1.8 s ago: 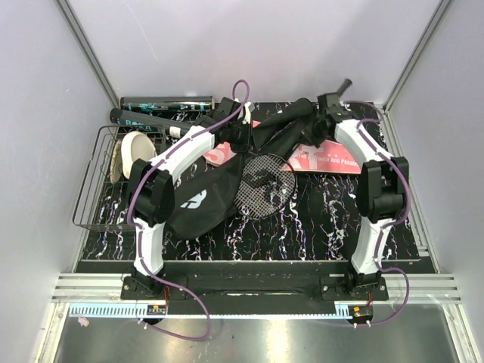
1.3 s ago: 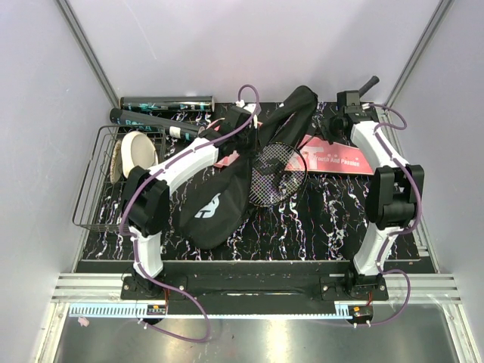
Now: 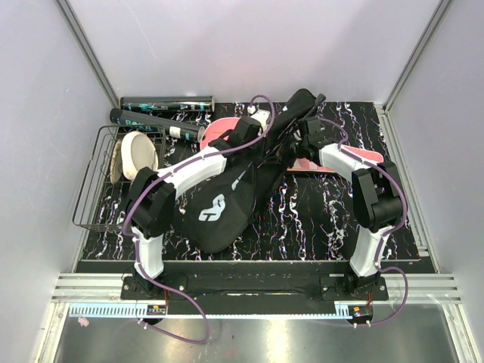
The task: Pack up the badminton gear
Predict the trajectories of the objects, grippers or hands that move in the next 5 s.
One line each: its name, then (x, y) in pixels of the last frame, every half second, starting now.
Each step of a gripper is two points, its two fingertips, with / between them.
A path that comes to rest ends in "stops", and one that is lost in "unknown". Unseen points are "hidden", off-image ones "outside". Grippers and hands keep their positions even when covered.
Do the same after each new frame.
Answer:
black Crossway racket bag: (242, 181) (244, 186) (248, 187) (255, 182) (257, 184) (257, 193) (260, 198) (264, 200) (260, 203) (260, 202) (263, 199)
robot's left gripper: (266, 155)/(266, 155) (265, 156)/(265, 156) (265, 153)/(265, 153) (266, 155)/(266, 155) (269, 154)/(269, 154) (272, 162)/(272, 162) (272, 170)/(272, 170) (270, 171)/(270, 171) (270, 172)/(270, 172) (268, 178)/(273, 176) (273, 176)/(288, 187)
robot's right gripper: (264, 162)/(264, 162) (254, 171)/(254, 171) (256, 173)/(264, 179) (290, 116)/(300, 127) (287, 123)/(293, 130) (286, 139)/(286, 139) (285, 143)/(285, 143) (274, 150)/(288, 159) (294, 162)/(312, 172) (283, 179)/(283, 179) (288, 172)/(288, 172)

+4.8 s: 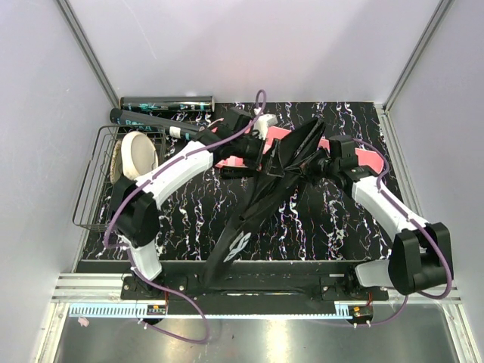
black Crossway racket bag: (262, 197) (264, 203) (265, 209) (261, 206) (257, 203) (236, 194) (239, 195) (243, 192) (249, 191) (257, 190) (264, 189)
robot's left gripper: (268, 168)/(284, 174) (270, 187)/(284, 204) (270, 185)/(284, 207) (270, 188)/(286, 212) (268, 190)/(269, 191) (248, 180)/(248, 180) (252, 185)/(252, 185) (257, 183)/(257, 183) (250, 166)/(261, 184) (192, 133)/(214, 141) (211, 125)/(225, 142)
robot's right gripper: (287, 170)/(287, 170) (289, 177)/(289, 177) (292, 173)/(292, 173) (290, 173)/(290, 173) (291, 167)/(291, 174) (303, 152)/(324, 157) (295, 168)/(316, 157) (275, 190)/(292, 176) (287, 177)/(287, 177) stops

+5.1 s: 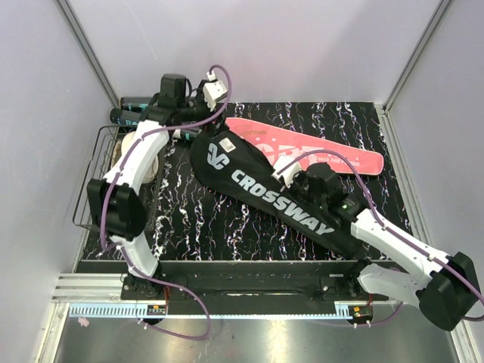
robot's left gripper: (218, 107)/(229, 127) (238, 130)/(242, 146) (238, 143)/(240, 155) (242, 157)/(242, 157) (230, 130)/(230, 130) (201, 135)/(205, 135) (200, 163)/(208, 164) (198, 148)/(211, 148) (216, 154)/(226, 164) (221, 141)/(227, 154) (227, 168)/(227, 171)
robot's right gripper: (284, 181)/(284, 181) (287, 181)/(287, 181) (289, 179)/(289, 179) (291, 176)/(291, 176) (282, 184)/(292, 173) (247, 174)/(264, 161) (246, 171)/(253, 165) (252, 171)/(252, 171) (254, 171)/(254, 171) (255, 174)/(255, 174) (256, 174)/(256, 174)

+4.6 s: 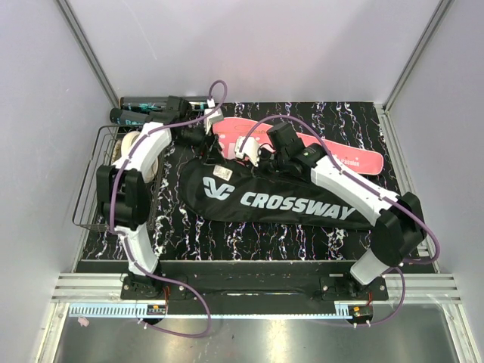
black Crossway racket bag: (270, 195) (268, 193) (263, 192) (255, 184) (252, 182) (252, 183) (251, 183) (248, 185) stops
robot's left gripper: (222, 151)/(227, 163) (227, 173)/(227, 174) (236, 192)/(237, 194) (232, 187)/(233, 188) (231, 189)/(233, 190) (232, 190)/(233, 191) (232, 190)/(234, 192) (228, 195)/(229, 196) stops
robot's right gripper: (255, 174)/(255, 174) (257, 175)/(258, 173) (250, 181)/(271, 171) (248, 191)/(256, 190) (245, 182)/(250, 183) (243, 183)/(246, 184) (243, 183)/(243, 183) (288, 156)/(288, 156) (250, 189)/(254, 189) (243, 188)/(245, 191) (238, 189)/(240, 191)

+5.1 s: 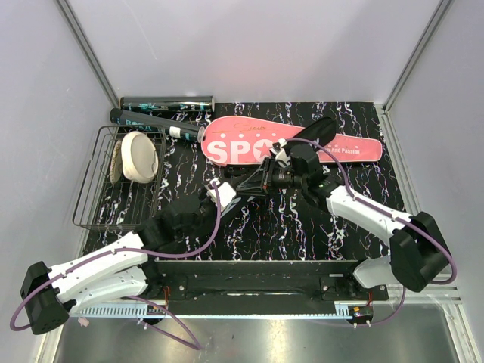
robot's right gripper: (238, 189)/(239, 191) (237, 190)/(237, 190) (253, 181)/(253, 181) (266, 153)/(267, 157) (246, 196)/(249, 200) (241, 192)/(242, 195) (237, 194)/(238, 195) (246, 190)/(246, 190) (272, 158)/(272, 158) (242, 197)/(245, 201) (237, 197)/(239, 201)

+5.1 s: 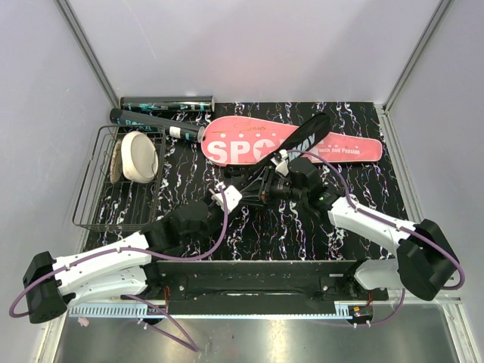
black Crossway racket bag: (245, 185) (245, 186) (245, 186) (248, 182) (251, 178) (259, 182) (259, 182) (278, 172) (282, 171) (280, 178) (279, 182)
robot's left gripper: (230, 196)/(231, 198) (230, 196)/(231, 198) (226, 197)/(239, 211) (235, 193)/(237, 195) (233, 197)/(236, 199) (233, 199)/(236, 201) (229, 194)/(243, 208) (261, 179)/(276, 194) (259, 187)/(261, 189) (259, 196)/(261, 198) (255, 197)/(272, 213)
robot's right gripper: (236, 196)/(238, 199) (236, 194)/(237, 195) (237, 192)/(237, 192) (239, 189)/(239, 189) (267, 163)/(267, 163) (334, 135)/(334, 135) (299, 150)/(304, 159) (294, 168)/(297, 178) (297, 162)/(302, 176) (283, 159)/(289, 170) (279, 176)/(279, 176)

